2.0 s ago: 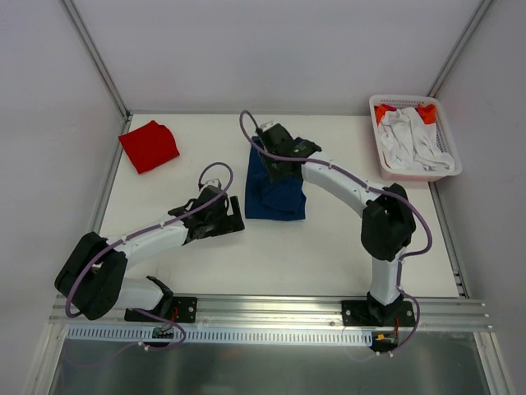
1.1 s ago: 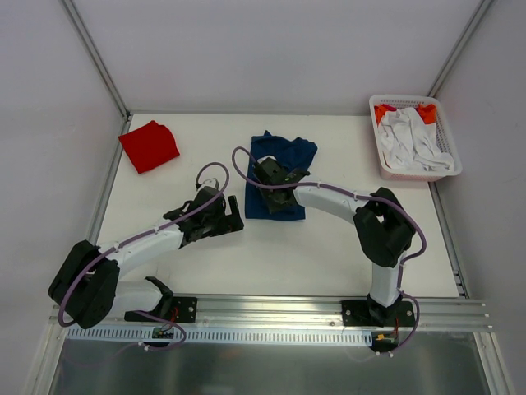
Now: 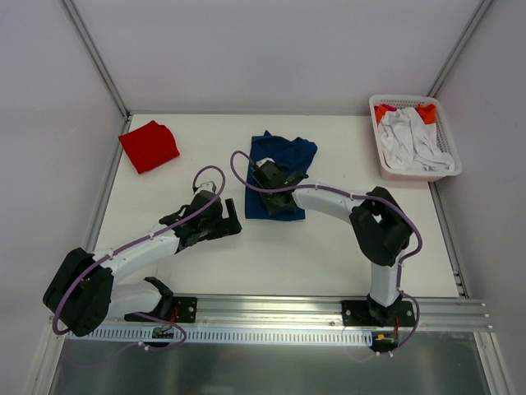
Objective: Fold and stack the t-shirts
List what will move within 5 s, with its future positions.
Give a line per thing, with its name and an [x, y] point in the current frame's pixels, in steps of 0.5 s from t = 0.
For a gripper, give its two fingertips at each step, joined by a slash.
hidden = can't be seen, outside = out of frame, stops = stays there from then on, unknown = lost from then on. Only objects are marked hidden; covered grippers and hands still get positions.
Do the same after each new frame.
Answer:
robot's left gripper: [214, 232]/[240, 226] [214, 233]/[239, 228] [213, 233]/[239, 228] [213, 234]/[239, 228] [213, 236]/[239, 231] [215, 235]/[241, 230] [217, 234]/[243, 228] [218, 233]/[244, 228] [229, 214]/[254, 210] [235, 205]/[261, 203] [232, 206]/[258, 205]
robot's right gripper: [272, 209]/[278, 206] [275, 204]/[276, 204] [279, 200]/[279, 200] [286, 165]/[286, 165] [288, 156]/[288, 156] [305, 154]/[314, 153] [302, 154]/[312, 152] [280, 178]/[284, 177] [279, 183]/[281, 182] stops

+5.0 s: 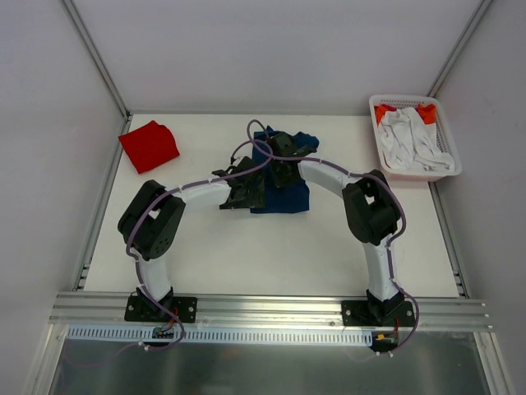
blue t-shirt: [282, 171] [283, 171] [283, 170] [284, 170] [284, 170] [284, 170] [283, 172] [280, 176] [278, 180] [274, 189] [275, 198]
robot's left gripper: [232, 206]/[258, 205] [233, 207]/[259, 206] [235, 206]/[261, 206] [235, 206]/[262, 206] [234, 205]/[261, 206] [234, 217]/[260, 215] [245, 209]/[269, 206] [252, 205]/[270, 202] [259, 209]/[259, 209] [255, 230]/[255, 230] [250, 228]/[250, 228]
robot's right gripper: [280, 186]/[282, 185] [281, 176]/[283, 175] [294, 155]/[297, 155] [315, 144]/[319, 145] [320, 162]/[332, 162] [304, 204]/[320, 204] [299, 206]/[315, 207] [300, 207]/[305, 208] [301, 208]/[301, 208] [298, 225]/[298, 225] [301, 224]/[301, 224]

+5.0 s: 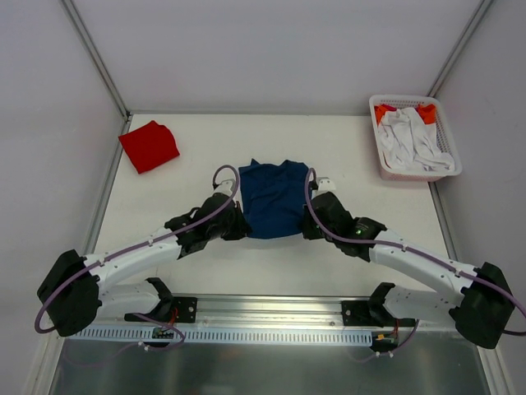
blue t-shirt: [275, 199] [274, 188] [273, 180] [275, 177] [275, 175] stops
robot's left gripper: [250, 228]/[251, 228] [253, 205]/[254, 205] [247, 175]/[247, 175] [250, 164]/[251, 164] [247, 156]/[253, 155] [234, 158]/[255, 155] [237, 150]/[258, 147] [232, 178]/[254, 172] [221, 186]/[240, 177] [231, 182]/[247, 172] [243, 177]/[256, 166]
robot's right gripper: [301, 225]/[301, 225] [298, 200]/[298, 200] [303, 173]/[304, 173] [302, 159]/[302, 159] [297, 152]/[301, 152] [303, 153]/[312, 153] [312, 135]/[322, 136] [306, 173]/[320, 173] [305, 183]/[318, 184] stops

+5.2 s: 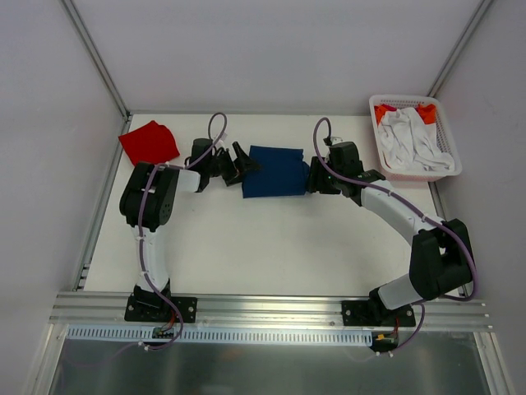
blue t-shirt: [276, 172] [278, 173] [268, 166] [239, 148] [195, 131] [168, 126] [156, 130] [140, 131] [139, 147] [134, 155] [134, 155]
folded red t-shirt: [149, 146] [149, 146] [149, 146] [149, 146] [149, 146] [148, 147] [142, 150] [133, 154] stops
robot's left gripper: [249, 177]/[261, 167] [263, 182]/[264, 181] [257, 169]/[257, 169] [225, 145]/[225, 145] [189, 125]/[190, 125] [162, 119]/[163, 118] [145, 125]/[146, 125] [130, 126]/[131, 126] [121, 149]/[122, 149] [107, 171]/[126, 156] [100, 166]/[121, 148]
robot's right gripper: [305, 186]/[318, 187] [305, 185]/[318, 186] [306, 187]/[319, 188] [306, 189]/[319, 190] [307, 189]/[320, 190] [307, 193]/[320, 194] stops

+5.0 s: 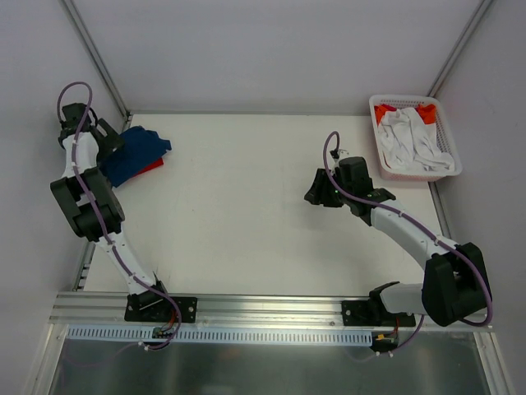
blue t-shirt: [134, 155] [134, 155] [136, 155] [141, 153] [157, 149] [166, 145] stops
folded red t-shirt: [134, 152] [134, 152] [135, 152] [140, 151] [154, 147] [163, 144] stops
robot's left gripper: [100, 166]/[121, 148] [101, 129]/[125, 111] [123, 156]/[145, 141] [134, 162]/[157, 151] [147, 155]/[172, 152] [159, 148]/[183, 148] [161, 145]/[186, 146] [145, 106]/[176, 105] [185, 137]/[214, 136] [201, 149]/[228, 150] [221, 165]/[247, 169]
robot's right gripper: [306, 197]/[318, 198] [305, 197]/[317, 198] [305, 198]/[317, 200] [306, 198]/[318, 199] [310, 196]/[322, 197] [311, 196]/[323, 197] [311, 199]/[323, 200] [311, 202]/[324, 203] [313, 209]/[326, 210] [317, 204]/[332, 206] [320, 205]/[335, 206]

